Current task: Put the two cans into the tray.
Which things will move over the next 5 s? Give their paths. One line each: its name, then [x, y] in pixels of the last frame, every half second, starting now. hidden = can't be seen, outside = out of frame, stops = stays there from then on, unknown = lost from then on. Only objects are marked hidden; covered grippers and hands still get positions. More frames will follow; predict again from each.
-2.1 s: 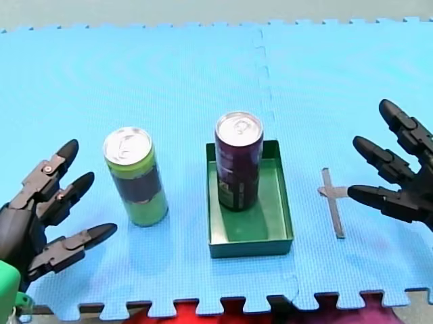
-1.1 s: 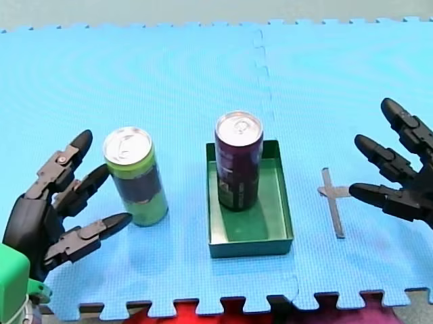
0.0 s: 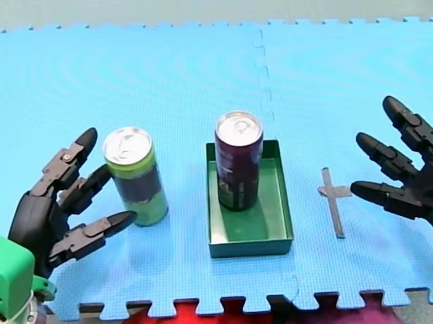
green can with dark band: [137, 177] [137, 177] [137, 177] [137, 177] [137, 177] [138, 177] [140, 177] [141, 177] [139, 177] [114, 159] [111, 162]
robot's left hand: [121, 182] [122, 177] [125, 167] [129, 163] [132, 163] [140, 167] [144, 168] [146, 167] [142, 164] [112, 144] [110, 143]
robot's right hand: [357, 159] [357, 159] [356, 158] [357, 156] [358, 153] [357, 152] [358, 151] [358, 152] [359, 152] [362, 148] [364, 145]

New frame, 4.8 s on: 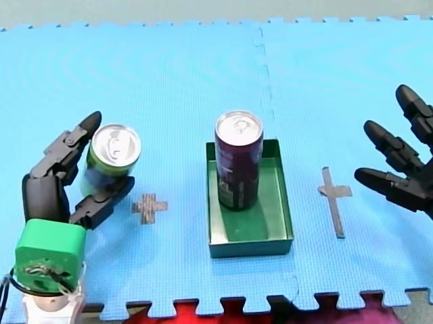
green can with dark band: [110, 162] [111, 163] [117, 166] [125, 170] [132, 165] [139, 156] [151, 150] [164, 146] [179, 149] [198, 156] [212, 163]
robot's left hand: [109, 143] [111, 144] [117, 140] [124, 145] [128, 136] [138, 127] [150, 120] [166, 118] [179, 119] [198, 127] [215, 134]
robot's right hand: [364, 146] [363, 146] [357, 151] [351, 160] [347, 167] [348, 165] [346, 165] [346, 164] [344, 163] stops

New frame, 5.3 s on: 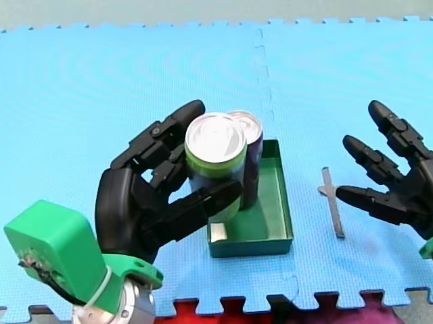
green can with dark band: [216, 167] [215, 167] [215, 167] [228, 177] [230, 180] [229, 181] [230, 184] [233, 187] [235, 189] stops
robot's left hand: [219, 138] [218, 138] [218, 138] [234, 149] [233, 150] [232, 151] [232, 153] [236, 157] [240, 162] stops

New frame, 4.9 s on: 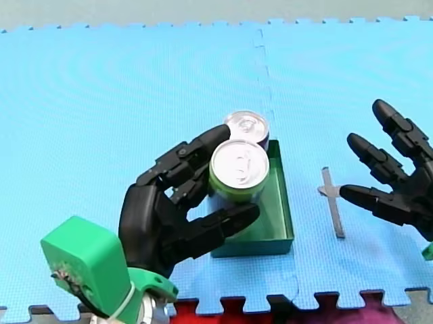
green can with dark band: [237, 189] [238, 191] [237, 192] [235, 196] [235, 193] [236, 193] [236, 195] [236, 198] [235, 201] [234, 203] [233, 204]
robot's left hand: [241, 160] [242, 163] [240, 164] [237, 171] [237, 164] [238, 164] [238, 167] [238, 175] [238, 175] [236, 179] [235, 179]

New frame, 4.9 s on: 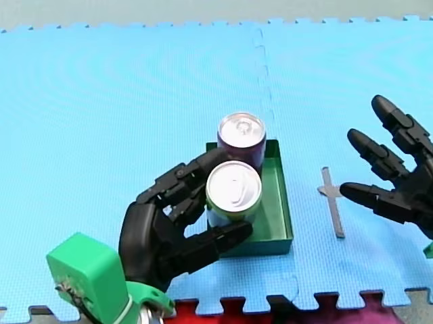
green can with dark band: [233, 204] [232, 204] [230, 202] [238, 201] [244, 200] [241, 198] stops
robot's left hand: [235, 179] [233, 179] [230, 178] [241, 183] [245, 191] [242, 200] [224, 206] [209, 204] [188, 212] [146, 210] [110, 198]

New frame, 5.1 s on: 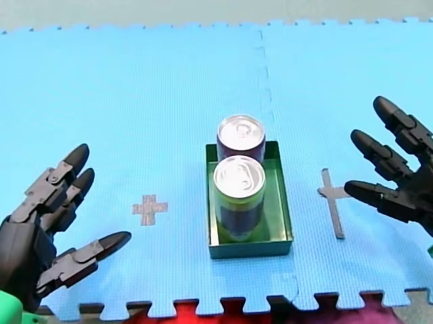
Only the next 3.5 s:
robot's left hand: [105, 196] [81, 186] [69, 175] [71, 171] [89, 167] [97, 167] [99, 169] [99, 170]
robot's right hand: [351, 156] [352, 157] [352, 158] [350, 160] [348, 162] [345, 163] stops

